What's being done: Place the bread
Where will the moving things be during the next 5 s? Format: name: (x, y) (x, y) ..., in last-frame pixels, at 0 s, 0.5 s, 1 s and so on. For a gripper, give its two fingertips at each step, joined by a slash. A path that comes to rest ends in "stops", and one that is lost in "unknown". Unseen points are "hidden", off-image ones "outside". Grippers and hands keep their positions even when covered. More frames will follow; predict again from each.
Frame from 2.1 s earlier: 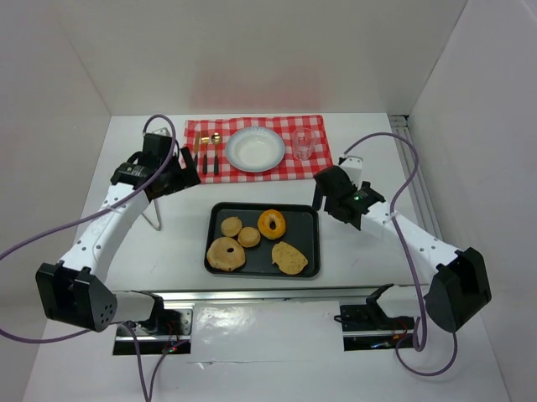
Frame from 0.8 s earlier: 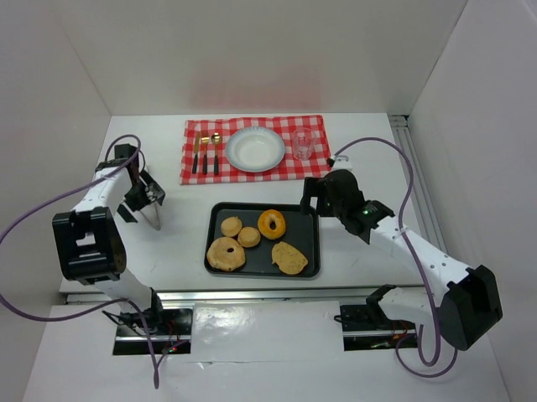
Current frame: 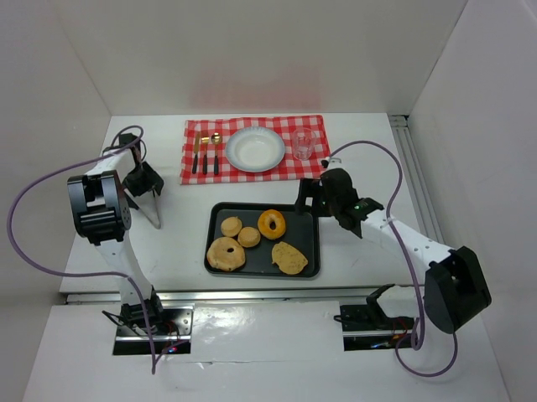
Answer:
metal tongs: (143, 193) (143, 189) (149, 181) (187, 182) (220, 216) (242, 231) (247, 229) (249, 226) (242, 202) (240, 178) (238, 157)
orange glazed bagel: (271, 224) (271, 224) (271, 224) (271, 224) (271, 224) (271, 224) (271, 224) (270, 217) (265, 190) (259, 167) (253, 148)
robot's left gripper: (136, 208)/(157, 194) (140, 200)/(153, 191) (143, 184)/(146, 182) (186, 190)/(191, 189) (216, 225)/(228, 228) (229, 232)/(246, 236) (233, 231)/(250, 234) (239, 234)/(254, 237) (245, 217)/(252, 219) (227, 156)/(234, 155) (234, 164)/(242, 162)
robot's right gripper: (296, 204)/(323, 205) (299, 200)/(326, 203) (300, 200)/(326, 204) (304, 188)/(331, 191) (318, 180)/(348, 185) (321, 183)/(351, 188) (321, 184)/(351, 189) (320, 184)/(349, 190) (319, 184)/(348, 189) (317, 184)/(346, 189) (318, 190)/(347, 196)

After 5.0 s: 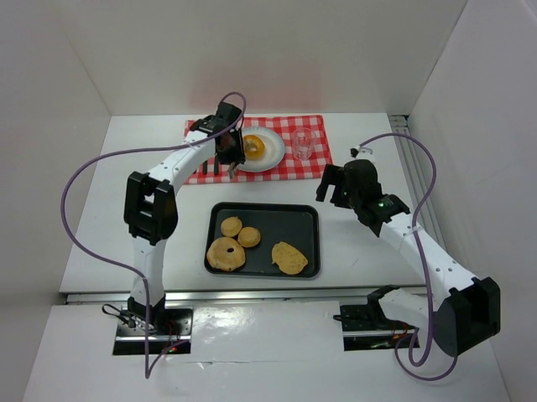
metal tongs: (238, 157) (239, 152) (215, 172) (199, 243) (192, 261) (194, 273) (200, 258) (218, 214) (244, 163) (252, 153) (246, 148)
large pale bagel: (226, 254) (226, 254) (226, 254) (226, 254) (226, 254) (226, 254) (234, 235) (251, 189) (265, 144) (270, 137) (269, 139)
robot's left gripper: (234, 164)/(242, 162) (232, 158)/(244, 156) (208, 180)/(222, 178) (192, 249)/(207, 247) (181, 269)/(198, 267) (186, 281)/(204, 278) (198, 269)/(204, 267) (223, 208)/(230, 207) (248, 151)/(254, 150) (248, 160)/(259, 158) (240, 154)/(253, 152)

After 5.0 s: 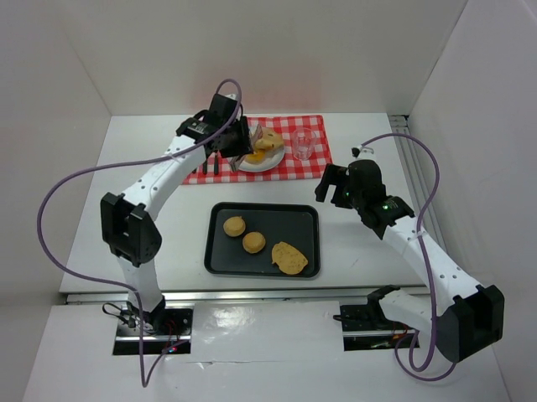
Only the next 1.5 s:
metal tongs: (246, 148) (211, 164) (167, 175) (168, 180)
robot's left gripper: (240, 154)/(253, 152) (205, 169)/(218, 166) (152, 195)/(169, 185) (152, 182)/(175, 170)

